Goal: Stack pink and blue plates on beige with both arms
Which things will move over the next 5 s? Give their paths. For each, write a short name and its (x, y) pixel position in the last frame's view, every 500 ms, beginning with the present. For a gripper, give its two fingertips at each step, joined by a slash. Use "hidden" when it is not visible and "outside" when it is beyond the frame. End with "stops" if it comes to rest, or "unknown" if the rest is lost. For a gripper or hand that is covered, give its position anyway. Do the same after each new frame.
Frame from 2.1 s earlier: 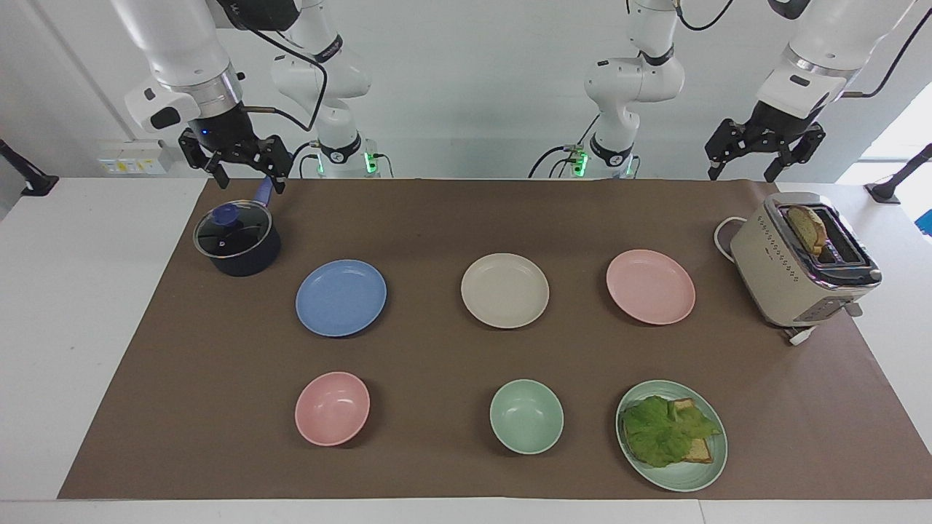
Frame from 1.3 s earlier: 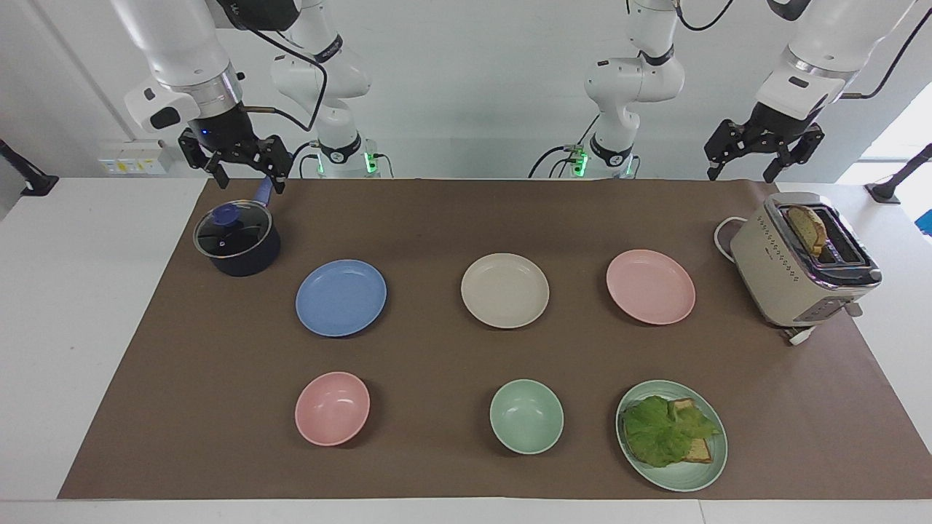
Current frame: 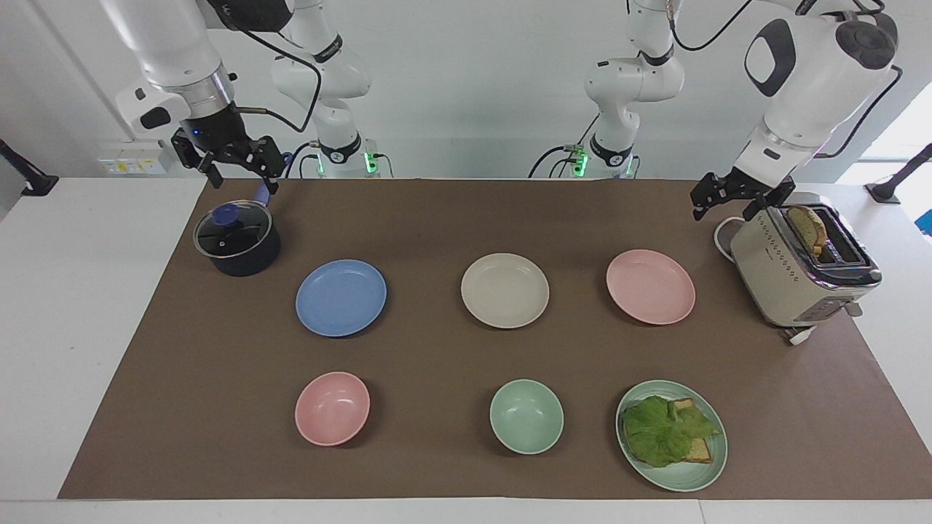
pink plate: (651, 287) (651, 287) (651, 287) (653, 288) (660, 289) (663, 271) (602, 261) (526, 267) (499, 274) (507, 281) (507, 283)
robot's left gripper: (700, 218)/(746, 218) (684, 270)/(723, 267) (676, 288)/(712, 285) (681, 291)/(699, 289) (705, 286)/(707, 286) (715, 264)/(716, 264) (647, 252)/(649, 252) (557, 262)/(559, 261) (539, 268)/(541, 268) (548, 277)/(549, 277) (547, 278)/(548, 278)

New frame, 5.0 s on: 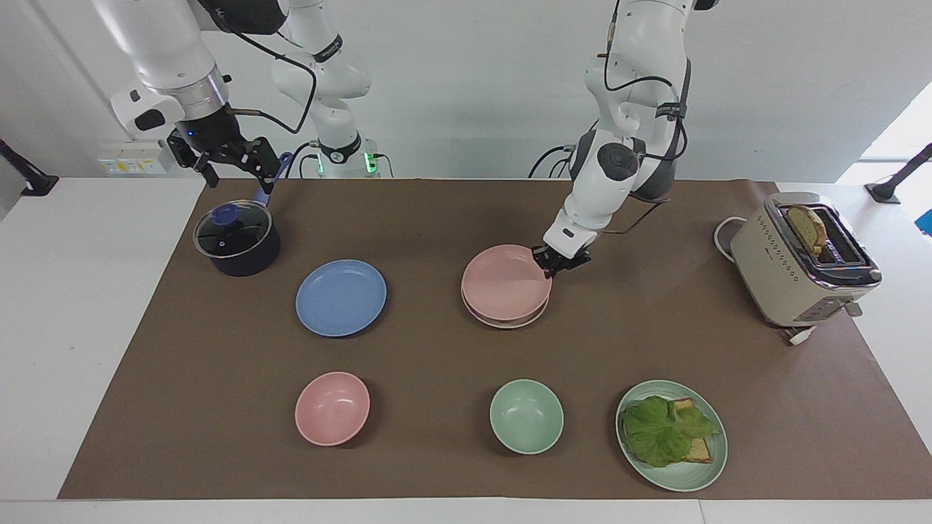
robot's left gripper: (547, 278)/(549, 278) (542, 281)/(552, 281) (549, 281)/(585, 280) (619, 276)/(658, 272) (682, 246)/(727, 246) (693, 225)/(741, 226) (706, 189)/(758, 190) (709, 174)/(760, 175) stops
robot's right gripper: (216, 183)/(267, 189) (216, 183)/(267, 189) (213, 183)/(263, 190) (207, 190)/(258, 195) (226, 224)/(274, 228) (250, 262)/(293, 264) (265, 293)/(303, 295) (285, 301)/(306, 302) (300, 302)/(301, 302) stops

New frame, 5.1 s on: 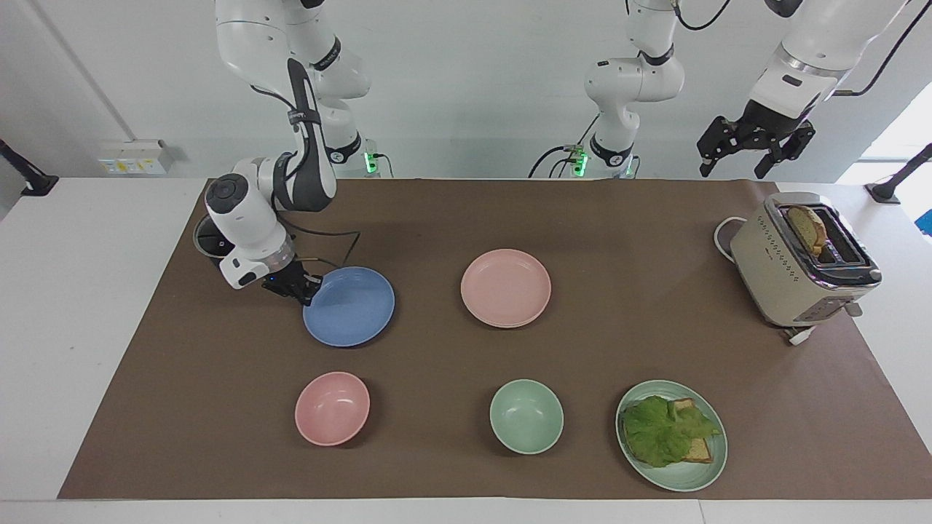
blue plate: (348, 306) (381, 293) (442, 282) (494, 282) (506, 282) stops
robot's right gripper: (306, 303)/(308, 303) (332, 285)/(334, 285) (400, 277)/(402, 277) (456, 279)/(458, 279) (462, 278)/(465, 278) (444, 278)/(475, 279) (347, 255)/(388, 260) (265, 197)/(313, 205) (251, 191)/(300, 198) stops

